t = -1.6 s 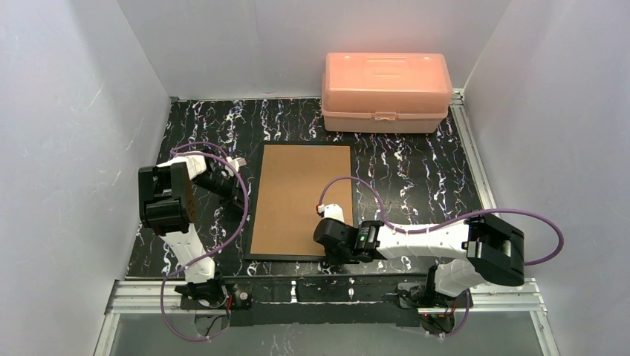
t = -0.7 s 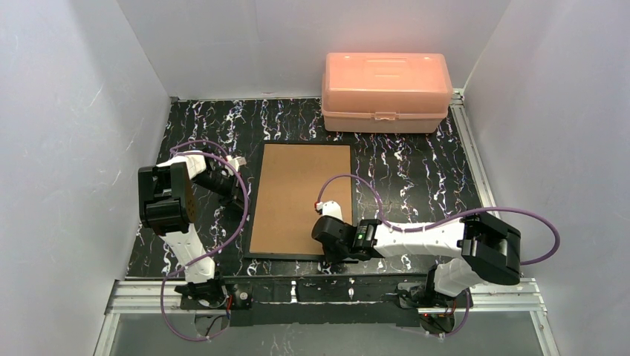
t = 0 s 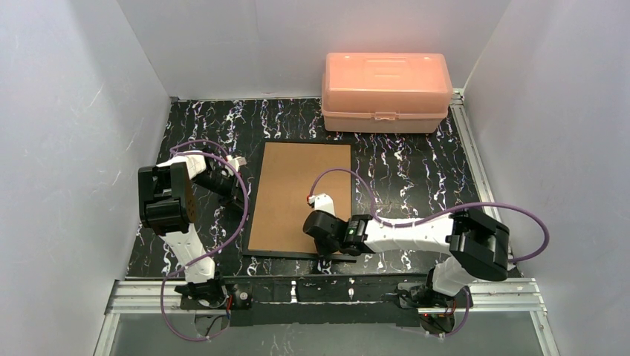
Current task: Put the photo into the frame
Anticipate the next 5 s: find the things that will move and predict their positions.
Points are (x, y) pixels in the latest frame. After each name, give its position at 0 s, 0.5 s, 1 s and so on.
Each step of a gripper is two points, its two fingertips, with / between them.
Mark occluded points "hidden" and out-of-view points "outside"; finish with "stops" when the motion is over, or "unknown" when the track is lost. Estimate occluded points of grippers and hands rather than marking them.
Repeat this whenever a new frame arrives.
right gripper: (318, 255)/(324, 256) (299, 249)/(305, 249) (285, 243)/(291, 244) (285, 241)/(291, 242) (288, 253)/(294, 254) (290, 262)/(296, 263) (290, 264)/(296, 265) (291, 263)/(297, 264) (290, 253)/(296, 254) (311, 231)/(318, 231) (343, 217)/(351, 219)

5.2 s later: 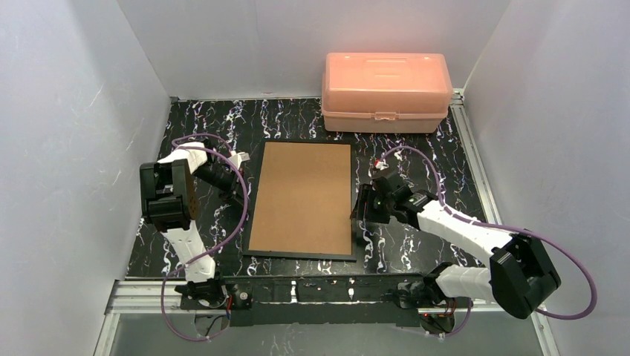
left gripper: (244, 210)/(248, 207) (246, 212)/(250, 208) (246, 212)/(250, 208) (246, 212)/(250, 208) (242, 206)/(247, 202) (238, 200)/(243, 196) (235, 196)/(241, 193) (238, 207)/(243, 203) (239, 209)/(244, 206) (242, 209)/(247, 205) (243, 196)/(248, 192)
right gripper: (351, 216)/(359, 219) (348, 220)/(358, 225) (345, 220)/(355, 225) (344, 220)/(355, 225) (343, 220)/(353, 225) (342, 220)/(352, 225) (342, 220)/(351, 224) (342, 220)/(351, 224) (341, 221)/(350, 225) (343, 211)/(353, 215) (352, 190)/(362, 195)

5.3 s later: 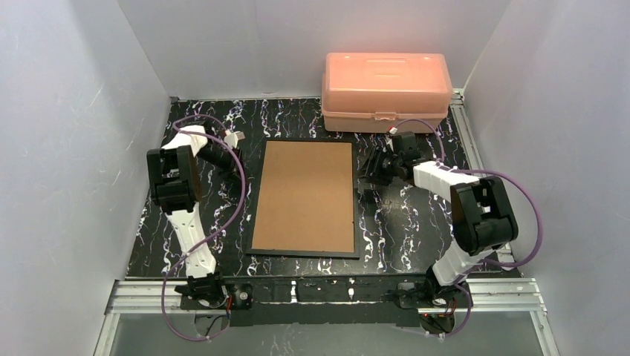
black picture frame with brown backing: (305, 198) (302, 199) (306, 216) stops
left gripper: (242, 180)/(248, 177) (247, 189)/(252, 185) (248, 208)/(253, 204) (248, 208)/(253, 205) (246, 193)/(251, 189) (252, 195)/(257, 191) stops
right gripper: (358, 176)/(368, 181) (345, 193)/(355, 197) (353, 208)/(364, 214) (355, 206)/(365, 211) (353, 175)/(365, 181) (353, 176)/(364, 181) (353, 177)/(364, 181) (354, 179)/(365, 184) (350, 181)/(360, 187) (356, 178)/(367, 184) (361, 184)/(372, 191)

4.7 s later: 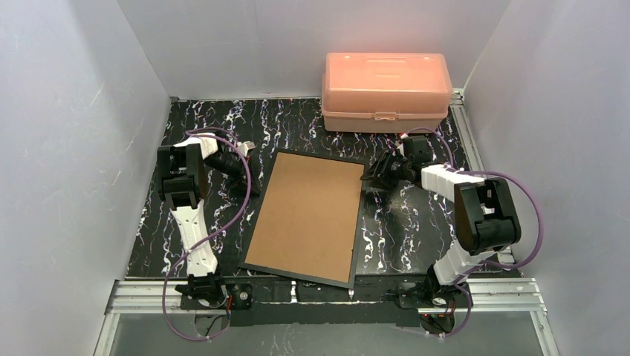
black picture frame with brown backing: (306, 216) (308, 217) (310, 217) (310, 217) (310, 217) (310, 217) (310, 217) (310, 217) (302, 216) (293, 209) (278, 216)
left gripper: (253, 196)/(259, 192) (254, 197)/(260, 193) (256, 199)/(262, 195) (255, 199)/(261, 195) (254, 199)/(260, 195) (254, 199)/(260, 195) (245, 197)/(252, 193) (237, 196)/(244, 191) (240, 206)/(246, 200) (235, 217)/(243, 212) (236, 211)/(242, 206)
right gripper: (360, 178)/(371, 184) (362, 189)/(373, 197) (364, 201)/(374, 210) (362, 195)/(372, 203) (358, 186)/(370, 193) (357, 180)/(368, 186) (357, 180)/(374, 191) (357, 181)/(380, 196) (337, 174)/(362, 185) (296, 152)/(319, 161) (277, 145)/(298, 158)

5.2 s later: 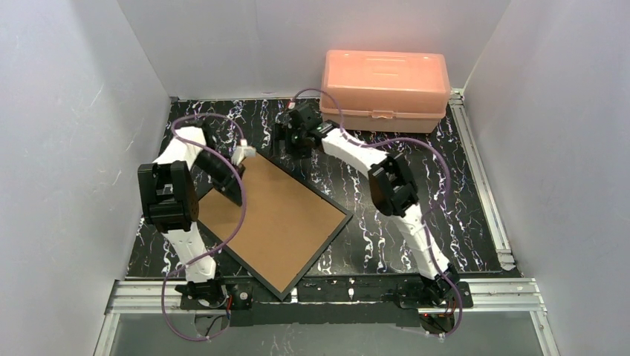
black picture frame with brown backing: (271, 222) (270, 222) (275, 223) (285, 226) (289, 227) (290, 226) (293, 217) stops
left gripper: (237, 205)/(243, 200) (213, 193)/(220, 189) (204, 193)/(212, 190) (210, 204)/(218, 199) (214, 204)/(222, 200) (220, 196)/(226, 191) stops
right gripper: (273, 146)/(292, 160) (311, 197)/(333, 210) (324, 211)/(346, 225) (335, 193)/(356, 209) (353, 202)/(376, 218) (349, 201)/(369, 217) (355, 181)/(376, 197) (353, 183)/(371, 199) (349, 184)/(366, 201) stops

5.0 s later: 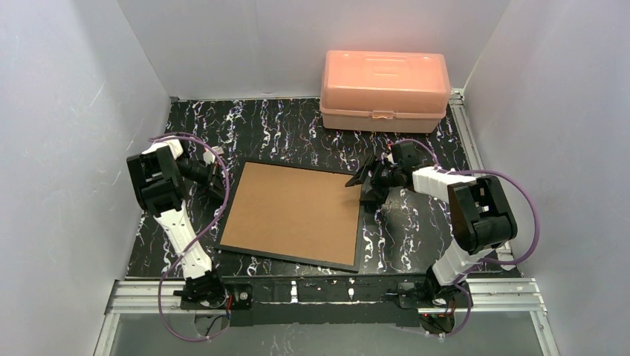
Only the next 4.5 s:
right gripper: (345, 186)/(361, 203) (340, 189)/(355, 204) (354, 185)/(371, 201) (353, 198)/(368, 213) (349, 219)/(365, 232) (348, 223)/(364, 236) (347, 224)/(364, 237) (346, 223)/(363, 235) (343, 223)/(360, 236) (340, 223)/(355, 236)

